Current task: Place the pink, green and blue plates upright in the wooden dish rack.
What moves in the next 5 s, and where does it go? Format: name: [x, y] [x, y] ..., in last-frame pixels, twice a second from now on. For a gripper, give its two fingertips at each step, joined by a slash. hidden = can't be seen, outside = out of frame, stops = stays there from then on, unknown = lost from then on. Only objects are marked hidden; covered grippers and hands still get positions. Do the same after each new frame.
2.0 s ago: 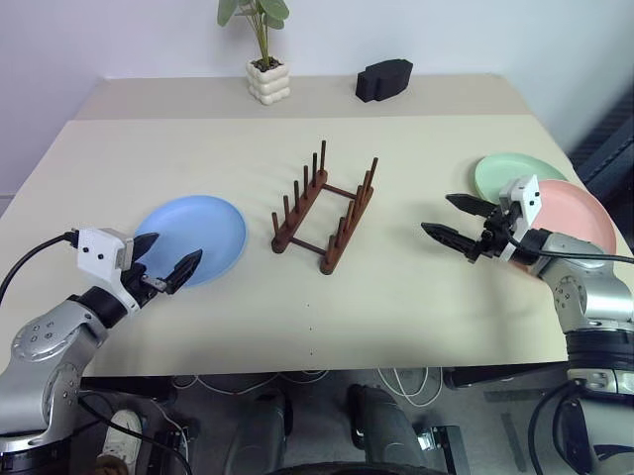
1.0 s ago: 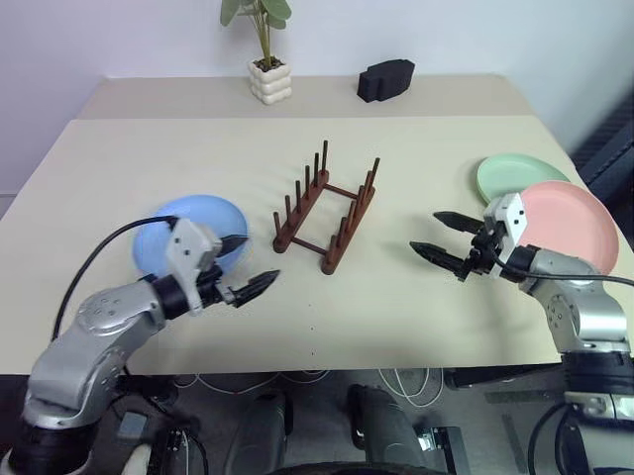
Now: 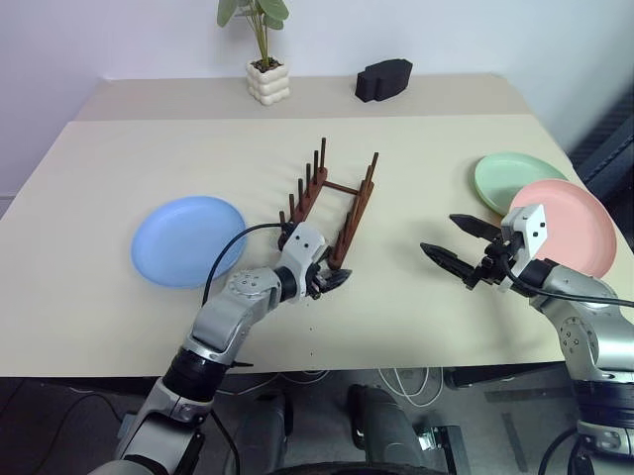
wooden dish rack: [330, 207] [347, 212] [368, 224] [372, 235] [373, 239] [385, 251] [383, 253] [381, 253] [380, 243] [377, 226] [375, 218]
left gripper: [332, 248]/[352, 271] [322, 254]/[335, 269] [320, 260]/[327, 275] [317, 268]/[324, 284] [318, 271]/[323, 288] [324, 277]/[327, 294] [305, 270]/[312, 306] [316, 304]/[320, 320] [325, 292]/[329, 300] [327, 265]/[332, 271] [325, 255]/[329, 261]
right gripper: [420, 243]/[449, 215] [421, 247]/[449, 219] [423, 261]/[452, 234] [430, 280]/[458, 252] [429, 281]/[457, 251] [429, 285]/[457, 256] [444, 288]/[472, 260] [445, 301]/[452, 292] [429, 291]/[432, 287] [413, 267]/[416, 264] [409, 258]/[412, 254]

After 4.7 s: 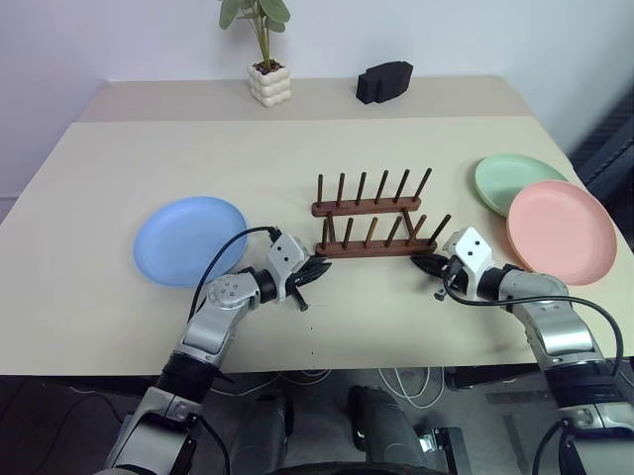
pink plate: [562, 233] [559, 231] [558, 231] [558, 231] [559, 231] [559, 229] [567, 207] [501, 131] [444, 98] [434, 118] [436, 138]
left gripper: [327, 257]/[332, 263] [323, 254]/[327, 260] [311, 260]/[315, 267] [262, 294]/[271, 309] [221, 280]/[246, 315] [272, 249]/[293, 291] [299, 248]/[318, 291] [303, 245]/[325, 286] [305, 242]/[330, 282] stops
right gripper: [410, 258]/[413, 255] [409, 257]/[412, 254] [414, 257]/[420, 250] [446, 259]/[467, 236] [479, 254]/[514, 223] [502, 255]/[522, 240] [522, 237]/[530, 231] [472, 171]/[483, 164] [437, 132]/[452, 126] [440, 136]/[457, 131] [447, 146]/[462, 143]

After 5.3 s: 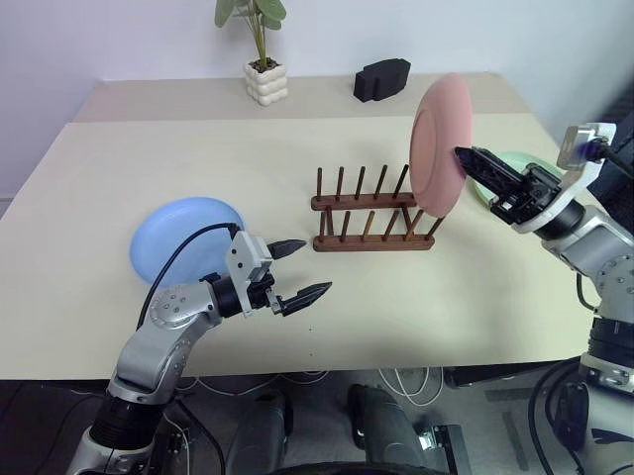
pink plate: [440, 145] [437, 179] [437, 179] [437, 179] [437, 179] [438, 179] [439, 179] [437, 179] [440, 179] [446, 179] [440, 179]
green plate: [522, 187] [522, 187] [522, 187] [522, 187] [510, 130] [494, 59] [444, 20] [383, 128] [390, 149] [390, 164] [388, 177]
right gripper: [454, 149]/[470, 147] [462, 146]/[470, 142] [529, 162]/[565, 153] [492, 225]/[527, 203] [488, 160]/[507, 148] [473, 86]/[494, 76] [433, 52]/[459, 42] [387, 156]/[406, 150] [392, 165]/[411, 162] [393, 169]/[413, 165] [384, 165]/[410, 159]

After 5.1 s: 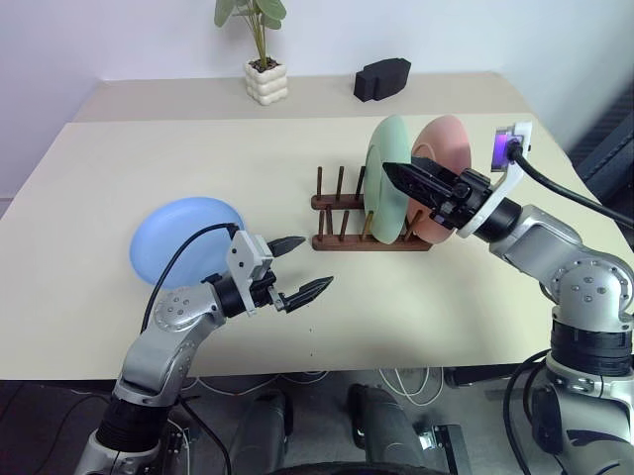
blue plate: [187, 242] [187, 242] [187, 242] [187, 242] [213, 197] [239, 151] [262, 114] [262, 113] [265, 103] [277, 61] [303, 33]
left gripper: [306, 237]/[334, 276] [278, 226]/[311, 258] [178, 200]/[225, 211] [107, 223]/[152, 221] [135, 184]/[167, 181] [164, 146]/[183, 142] [187, 114]/[196, 109] [188, 108]/[196, 103] [184, 108]/[198, 104] [162, 128]/[207, 131] [184, 160]/[237, 175]
right gripper: [382, 164]/[409, 157] [397, 161]/[419, 138] [399, 157]/[422, 122] [387, 157]/[407, 120] [358, 179]/[372, 134] [329, 200]/[338, 147] [297, 219]/[298, 161] [292, 205]/[290, 175] [287, 186]/[283, 177] [286, 149]/[283, 139] [296, 101]/[303, 94]

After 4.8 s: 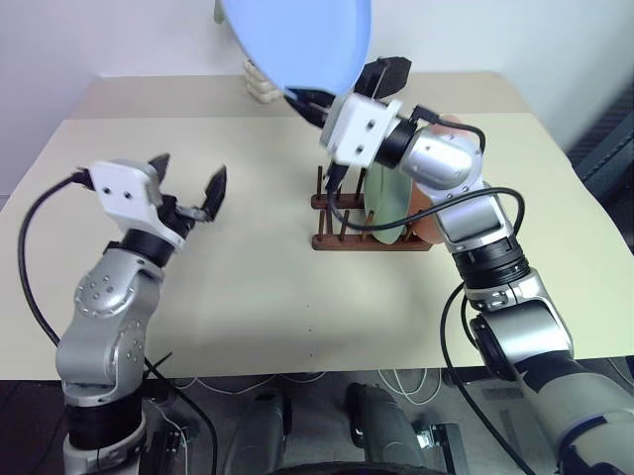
green plate: [387, 179] [387, 179] [387, 179] [391, 179] [396, 179] [398, 180] [408, 181] [417, 183] [417, 182] [411, 182] [405, 182]
blue plate: [294, 12] [316, 65] [325, 111] [333, 134] [338, 148] [336, 173] [337, 178] [343, 179] stops
left gripper: [169, 153]/[225, 165] [205, 170]/[256, 189] [220, 178]/[269, 199] [222, 181]/[270, 201] [223, 180]/[270, 202] [223, 180]/[270, 203] [224, 181]/[273, 203] [257, 204]/[299, 231] [287, 230]/[321, 263] [289, 242]/[322, 275] [287, 245]/[319, 278]
right gripper: [284, 96]/[285, 88] [313, 109]/[328, 102] [323, 126]/[343, 121] [330, 134]/[349, 132] [336, 142]/[354, 140] [329, 140]/[349, 140] [329, 124]/[353, 116] [412, 146]/[421, 137] [452, 203]/[454, 197] [439, 215]/[442, 210] [424, 214]/[427, 208]

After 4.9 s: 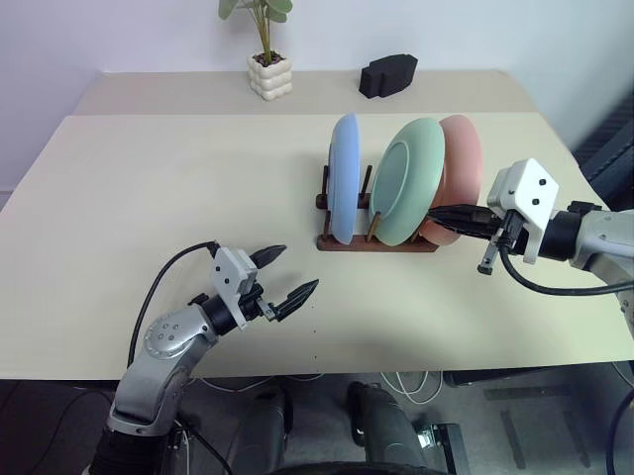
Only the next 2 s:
green plate: [407, 182] [396, 180] stops
left gripper: [287, 245]/[319, 279] [288, 243]/[321, 276] [272, 240]/[307, 269] [252, 236]/[288, 261] [232, 233]/[270, 253]
right gripper: [426, 215]/[429, 209] [416, 210]/[418, 205] [441, 211]/[443, 206] [475, 213]/[478, 208] [508, 216]/[512, 211]

